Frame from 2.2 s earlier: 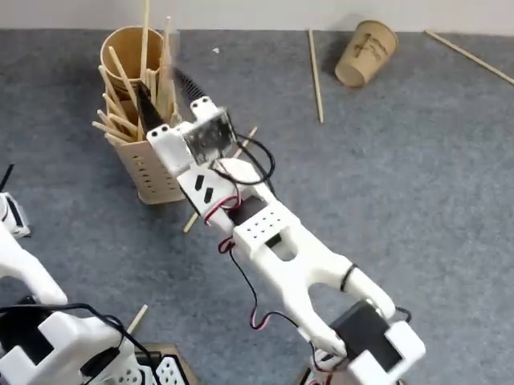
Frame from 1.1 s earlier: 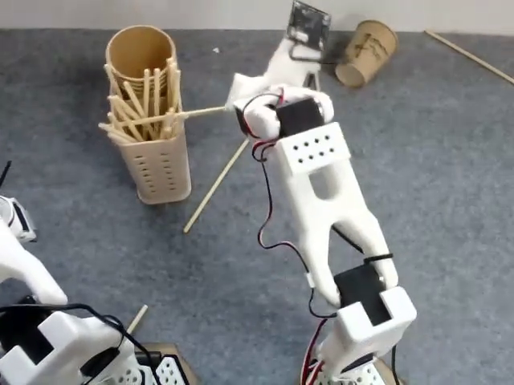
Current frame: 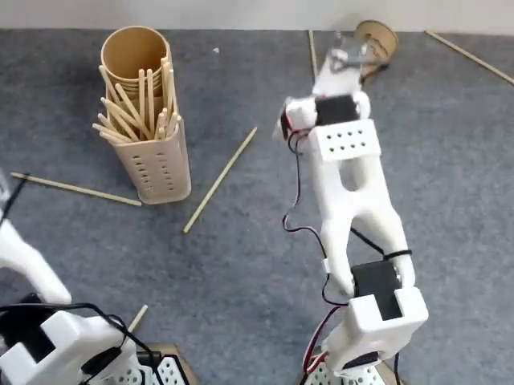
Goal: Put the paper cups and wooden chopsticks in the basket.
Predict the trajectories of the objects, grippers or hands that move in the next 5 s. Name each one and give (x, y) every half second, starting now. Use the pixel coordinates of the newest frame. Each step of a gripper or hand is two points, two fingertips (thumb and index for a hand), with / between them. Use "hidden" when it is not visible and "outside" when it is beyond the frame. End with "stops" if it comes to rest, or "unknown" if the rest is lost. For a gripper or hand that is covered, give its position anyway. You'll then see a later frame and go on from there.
wooden chopstick: (76, 188) (76, 188) (66, 190) (13, 116) (80, 39) (122, 37) (139, 54) (147, 63) (150, 60) (153, 60) (148, 59)
left gripper: (4, 213)/(16, 207) (36, 183)/(63, 175) (50, 179)/(61, 176) (11, 116)/(16, 109) (76, 43)/(84, 39) (115, 33)/(125, 32) (109, 38)/(128, 35) (98, 43)/(127, 39) (113, 51)/(143, 47) (113, 60)/(144, 57) (110, 100)/(135, 98)
right gripper: (289, 136)/(309, 132) (293, 180)/(313, 176) (296, 205)/(316, 203) (301, 218)/(318, 217) (301, 213)/(317, 213) (297, 214)/(312, 214) (295, 221)/(310, 221) (296, 227)/(310, 226) stops

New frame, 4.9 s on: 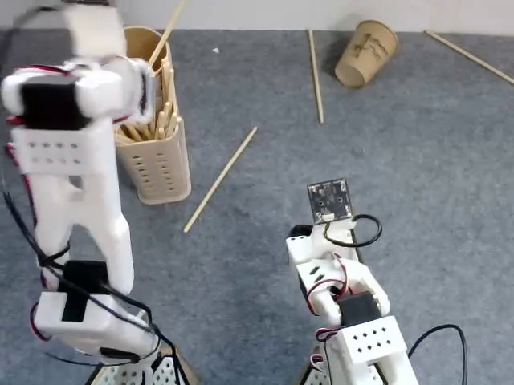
wooden chopstick: (153, 61) (131, 53) (115, 64) (161, 58) (153, 90) (151, 96) (151, 96) (151, 96) (151, 96) (151, 96) hidden
wooden chopstick: (220, 180) (220, 180) (220, 180) (220, 180) (220, 180) (220, 180) (220, 180) (224, 182) (230, 184) (221, 164) (190, 109)
left gripper: (108, 100)/(137, 98) (117, 100)/(130, 99) (104, 84)/(116, 84) (84, 68)/(120, 72) (84, 75)/(143, 74) (23, 86)/(81, 79) outside outside outside outside outside
right gripper: (296, 227)/(310, 226) (296, 227)/(310, 226) (296, 227)/(310, 226) (296, 227)/(310, 226) (296, 227)/(310, 226) (295, 226)/(310, 225) (254, 211)/(273, 204) (239, 200)/(255, 194) (232, 191)/(245, 187) (213, 161)/(223, 159) (173, 99)/(184, 98)

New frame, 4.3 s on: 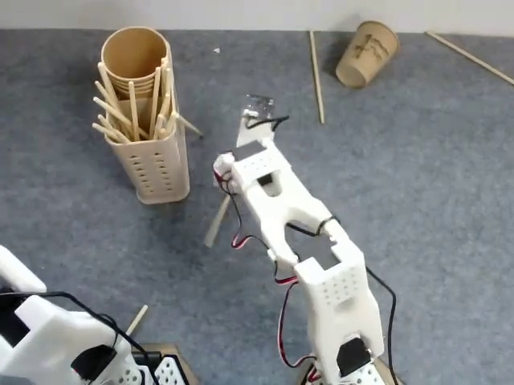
wooden chopstick: (233, 186) (202, 131) (171, 75) (141, 20) (131, 71) (149, 119) (153, 128) stops
wooden chopstick: (316, 76) (316, 76) (316, 76) (316, 76) (316, 76) hidden (316, 76) (316, 76) (316, 76) (332, 80) (345, 65)
right gripper: (229, 186)/(239, 184) (189, 124)/(200, 122) (149, 62)/(161, 61) (108, 0)/(122, 0) (133, 85)/(144, 83) (225, 22)/(262, 20) (311, 89)/(343, 88) (317, 118)/(345, 117) (308, 114)/(333, 112) (324, 114)/(333, 114) (338, 88)/(348, 88)
human hand: outside outside outside outside outside outside outside (283, 383)/(276, 376) (268, 383)/(262, 369) outside outside

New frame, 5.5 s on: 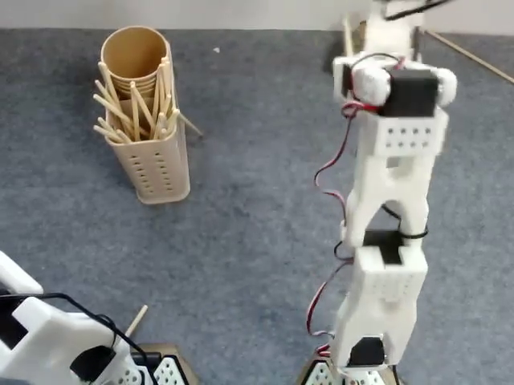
wooden chopstick: (352, 79) (283, 189) (275, 201) (270, 209) (267, 212) (263, 217) (223, 68) (178, 64) (144, 82) (149, 128) (149, 128)
right gripper: (347, 84)/(357, 84) (277, 192)/(288, 188) (269, 205)/(284, 198) (265, 218)/(283, 210) (266, 228)/(280, 221) (263, 227)/(272, 222) (227, 90)/(237, 86) (174, 69)/(193, 61) (138, 49)/(177, 33) (187, 105)/(237, 86) (203, 161)/(245, 146)

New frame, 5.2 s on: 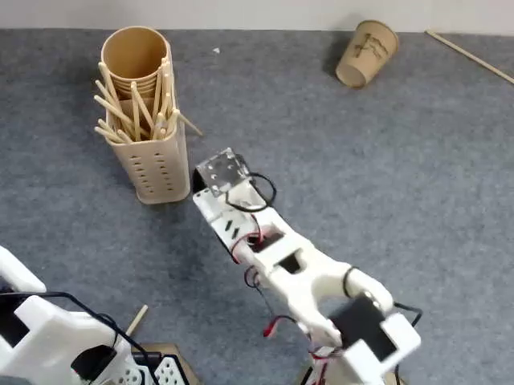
wooden chopstick: (151, 96) (151, 96) (151, 96) hidden (249, 184) (250, 186) (250, 187) (203, 63) (138, 63) (134, 96) (140, 119)
right gripper: (197, 170)/(239, 156) (188, 140)/(239, 115) (188, 126)/(216, 106) (208, 112)/(221, 104) (234, 141)/(255, 134) (247, 180)/(267, 172) (253, 202)/(264, 198) (216, 113)/(226, 108) (138, 82)/(150, 77) (138, 61)/(186, 45) (244, 66)/(298, 55)

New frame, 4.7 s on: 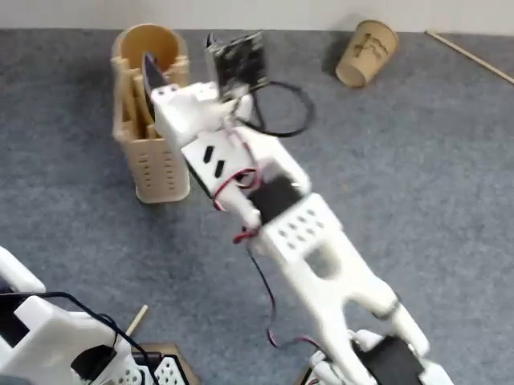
wooden chopstick: (138, 112) (141, 123) (142, 130) stops
brown paper cup: (366, 53) (366, 53) (366, 53) (365, 52) (356, 63) (355, 78) (357, 80) (357, 83) (354, 28) (240, 24) (129, 34)
left gripper: outside outside (8, 221)/(32, 197) (11, 225)/(35, 202) (14, 230)/(39, 207) stops
right gripper: (146, 53)/(211, 33) (310, 74)/(355, 70) (389, 74)/(422, 78) (355, 60)/(388, 62) (341, 87)/(373, 88) (378, 82)/(409, 87) (385, 71)/(416, 77) (360, 88)/(376, 95) (358, 51)/(370, 57) (255, 38)/(270, 32) (153, 37)/(171, 20)
human hand: outside outside outside (341, 375)/(347, 324) outside outside (371, 383)/(377, 377) (388, 383)/(397, 381) outside outside outside

